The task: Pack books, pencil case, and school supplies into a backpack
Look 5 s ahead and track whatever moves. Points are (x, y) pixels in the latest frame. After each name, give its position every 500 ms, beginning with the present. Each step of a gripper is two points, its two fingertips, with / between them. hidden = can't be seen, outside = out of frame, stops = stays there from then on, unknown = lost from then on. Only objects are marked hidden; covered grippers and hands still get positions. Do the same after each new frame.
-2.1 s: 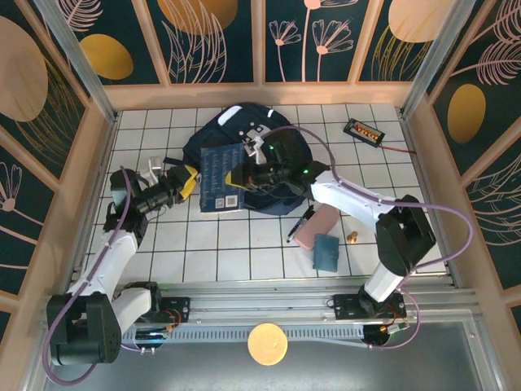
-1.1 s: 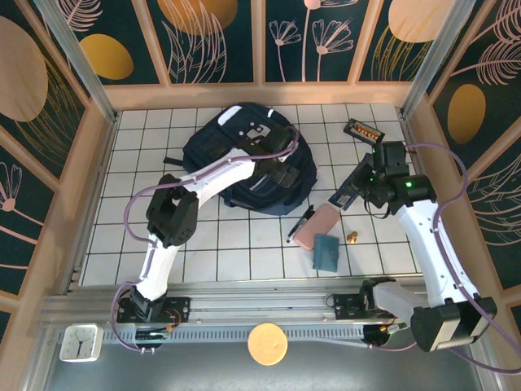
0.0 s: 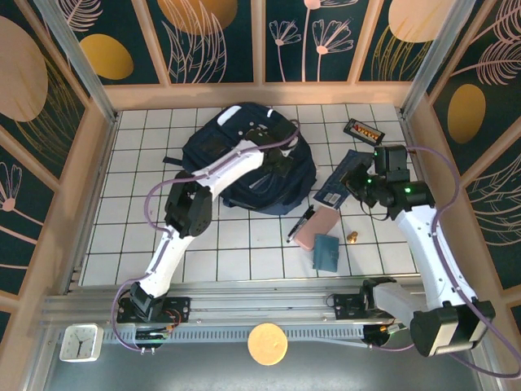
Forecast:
navy blue backpack: (249, 159) (249, 161) (251, 160) (251, 161) (249, 161) (250, 161) (251, 161) (250, 153) (251, 146) (259, 143) (265, 141)
dark blue book: (344, 179) (320, 167) (284, 165) (265, 159) hidden hidden hidden hidden hidden hidden hidden
left gripper: (289, 167)/(286, 171) (278, 136)/(276, 141) (272, 125)/(270, 129) (272, 125)/(270, 130) (278, 127)/(276, 133) (250, 151)/(242, 162) (222, 174)/(207, 191) (218, 166)/(204, 186) (215, 168)/(208, 182) (227, 166)/(221, 175) (237, 162)/(233, 169)
right gripper: (341, 179)/(343, 184) (320, 170)/(322, 174) (284, 169)/(287, 173) (274, 166)/(277, 171) (287, 165)/(306, 182) (288, 172)/(307, 187) (290, 178)/(308, 192) (295, 165)/(300, 171) (296, 157)/(300, 163) (270, 169)/(272, 176) (252, 181)/(254, 190)

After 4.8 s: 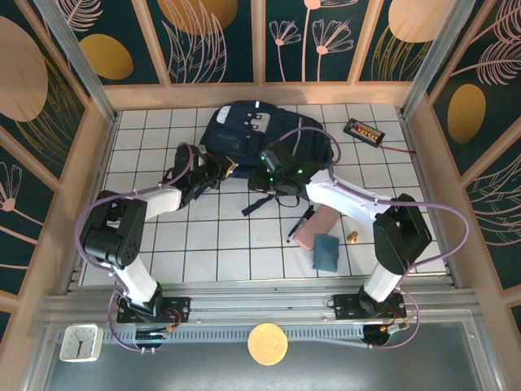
navy blue backpack: (265, 141) (266, 139) (267, 138) (262, 141) (254, 146) (247, 151) (241, 154) (237, 157) (230, 153) (222, 151) (219, 150)
left gripper: (236, 165)/(231, 171) (237, 156)/(234, 162) (239, 152)/(235, 158) (235, 152)/(229, 162) (227, 154)/(218, 170) (219, 155)/(207, 178) (232, 167)/(222, 185) (250, 181)/(244, 190) (238, 178)/(235, 182) (219, 178)/(217, 182) (212, 178)/(211, 182)
right gripper: (250, 178)/(252, 187) (252, 178)/(254, 187) (252, 174)/(254, 181) (259, 174)/(261, 182) (272, 179)/(274, 186) (285, 183)/(286, 190) (282, 188)/(284, 195) (276, 192)/(279, 199) (259, 194)/(262, 202) (237, 196)/(241, 206) (228, 197)/(232, 208)

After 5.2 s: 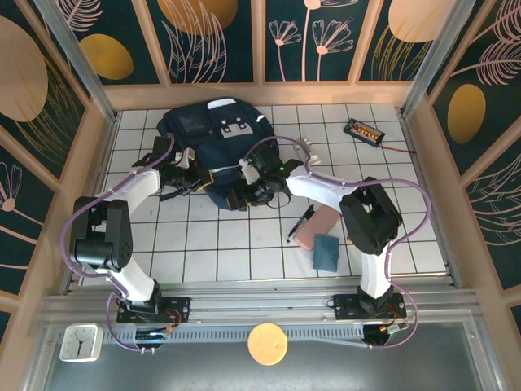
navy blue backpack: (219, 150) (219, 152) (218, 152) (218, 153) (216, 156) (216, 157) (208, 160) stops
left gripper: (212, 178)/(211, 182) (213, 180)/(212, 184) (212, 177)/(204, 188) (211, 174)/(197, 192) (228, 194)/(220, 220) (232, 198)/(230, 217) (206, 201)/(203, 209) (203, 191)/(197, 206) (204, 177)/(189, 203) (199, 170)/(177, 193) (198, 171)/(174, 192)
right gripper: (228, 197)/(232, 208) (234, 200)/(237, 206) (245, 195)/(248, 201) (257, 190)/(260, 196) (248, 196)/(251, 202) (245, 197)/(248, 204) (273, 181)/(275, 188) (251, 181)/(254, 188) (233, 182)/(242, 192) (243, 178)/(259, 188) (241, 178)/(256, 189)

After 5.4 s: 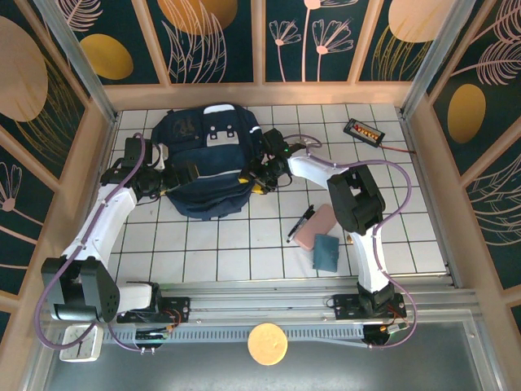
navy blue backpack: (208, 160) (213, 158) (217, 156) (217, 156) (218, 157) (222, 155) (222, 157) stops
left gripper: (197, 171)/(173, 191) (204, 179)/(189, 194) (215, 190)/(206, 201) (224, 199)/(216, 210) (224, 200)/(217, 208) (234, 184)/(229, 190) (238, 182)/(235, 188) (240, 181)/(237, 187) (239, 178)/(237, 184) (239, 179)/(236, 185) (233, 185)/(229, 191)
right gripper: (239, 178)/(253, 190) (249, 164)/(259, 173) (256, 152)/(263, 158) (255, 151)/(263, 157) (255, 151)/(264, 157) (267, 144)/(279, 152) (254, 164)/(258, 173) (247, 168)/(250, 177) (244, 168)/(248, 177) (252, 167)/(255, 175) (257, 167)/(261, 174)

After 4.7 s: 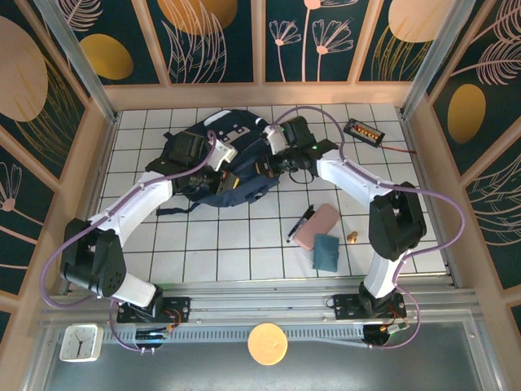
navy blue backpack: (221, 158) (217, 160) (214, 166) (213, 167) (212, 168) (212, 169) (210, 172) (208, 176) (205, 181) (205, 182) (206, 185)
left gripper: (239, 181)/(235, 187) (230, 188)/(225, 194) (217, 195)/(213, 201) (215, 197)/(211, 203) (214, 198)/(210, 204) (213, 200)/(209, 205) (221, 206)/(216, 213) (229, 213)/(222, 222) (241, 213)/(233, 222) (234, 203)/(228, 209) (228, 208)/(223, 214)
right gripper: (256, 166)/(260, 173) (258, 168)/(261, 174) (291, 168)/(295, 176) (273, 173)/(278, 182) (267, 182)/(272, 191) (265, 181)/(267, 193) (260, 187)/(263, 198) (255, 194)/(260, 203) (251, 199)/(257, 207) (257, 190)/(262, 198) (266, 175)/(270, 183)

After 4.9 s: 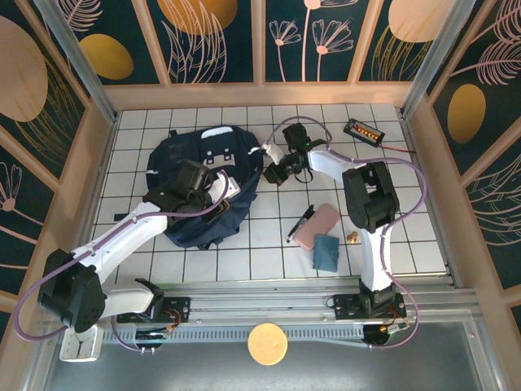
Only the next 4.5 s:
navy blue backpack: (204, 185) (212, 187) (229, 187) (230, 187) (230, 186) (230, 185) (230, 184) (231, 180) stops
left gripper: (228, 206)/(223, 212) (227, 218)/(222, 223) (237, 219)/(230, 226) (238, 181)/(226, 195) (231, 190)/(222, 204) (224, 200)/(217, 213) (217, 209)/(212, 222) (209, 194)/(206, 204) (208, 189)/(204, 199) (208, 189)/(204, 199)
right gripper: (264, 173)/(269, 181) (273, 186)/(278, 194) (283, 190)/(288, 198) (287, 149)/(289, 158) (278, 159)/(282, 168) (270, 168)/(275, 178) (262, 178)/(268, 187) (268, 172)/(273, 182) (268, 185)/(266, 199) (265, 193)/(269, 203)

